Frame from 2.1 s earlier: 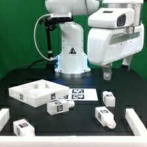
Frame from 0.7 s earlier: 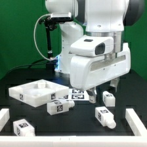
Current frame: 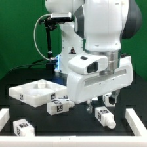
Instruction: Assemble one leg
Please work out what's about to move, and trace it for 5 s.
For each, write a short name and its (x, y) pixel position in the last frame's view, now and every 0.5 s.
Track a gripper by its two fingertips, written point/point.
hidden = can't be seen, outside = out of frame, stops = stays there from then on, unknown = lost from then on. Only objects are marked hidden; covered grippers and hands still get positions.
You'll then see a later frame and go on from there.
white table leg with tags: (105, 117) (105, 117) (104, 118) (99, 107) (95, 99) (92, 99) (90, 99) stops
gripper: (93, 112)/(111, 104) (92, 117)/(111, 110) (97, 120)/(108, 115) (94, 112)/(103, 109) (90, 99)/(98, 97) (82, 98)/(90, 97) (85, 99)/(92, 97) (78, 98)/(93, 94) (55, 86)/(73, 82) (53, 86)/(71, 82) (23, 89)/(40, 83)

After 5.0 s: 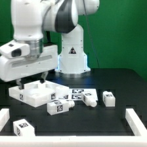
white square tabletop: (39, 93) (39, 93) (39, 93) (39, 93) (38, 92) (58, 83) (80, 101) (80, 99) (94, 108) (103, 120) (103, 124)
gripper: (23, 89)/(40, 83) (20, 91)/(37, 85) (8, 99)/(24, 93) (11, 99)/(22, 95) (16, 96)/(17, 96) (28, 84)/(30, 83) (48, 96)/(50, 96) (48, 97)/(50, 97) (59, 105)/(61, 105) (69, 112)/(71, 112) (71, 119)/(73, 119)

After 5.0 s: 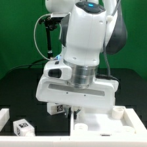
gripper: (71, 119)/(73, 119) (68, 118)/(75, 119) (66, 96)/(88, 97) (72, 94)/(94, 94) (84, 90)/(105, 91) (103, 80)/(124, 82) (102, 83)/(123, 85) (102, 88)/(122, 89) (104, 96)/(124, 96) (103, 97)/(123, 97) (104, 97)/(123, 99)

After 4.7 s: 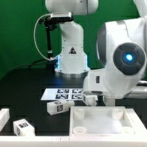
white table leg with tags: (109, 99) (110, 99) (110, 99) (112, 94) (115, 87) (118, 82) (119, 86) (116, 98) (123, 104) (128, 109) (130, 113)
gripper: (103, 96)/(122, 97) (104, 98)/(123, 99) (105, 99)/(120, 100) (109, 92)/(118, 92) (111, 80)/(121, 80) (113, 79)/(124, 77) (115, 80)/(127, 78) (113, 91)/(126, 89) (113, 93)/(126, 92) (121, 102)/(133, 101) (124, 105)/(136, 104)

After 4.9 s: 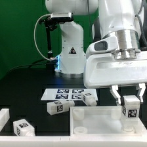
white table leg with tags: (130, 113) (130, 114) (130, 115) (131, 115) (132, 115) (132, 115) (131, 115) (129, 115) stops
gripper: (124, 105)/(136, 104) (124, 108)/(136, 107) (122, 108)/(137, 107) (117, 109)/(143, 107) (126, 111)/outside (126, 111)/outside (124, 111)/outside (124, 111)/(138, 111) (122, 111)/(133, 113) (124, 110)/(132, 114) (118, 109)/(146, 112)

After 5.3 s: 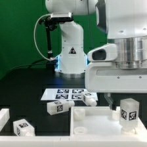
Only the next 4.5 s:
gripper: (117, 110)/(146, 111) (118, 111)/(142, 109) (123, 110)/(136, 110) (123, 110)/(132, 113) (121, 108)/(132, 115) (116, 110)/(143, 114) (117, 110)/(144, 106) (124, 109)/(137, 109) (125, 108)/(134, 111) (127, 107)/(133, 112)

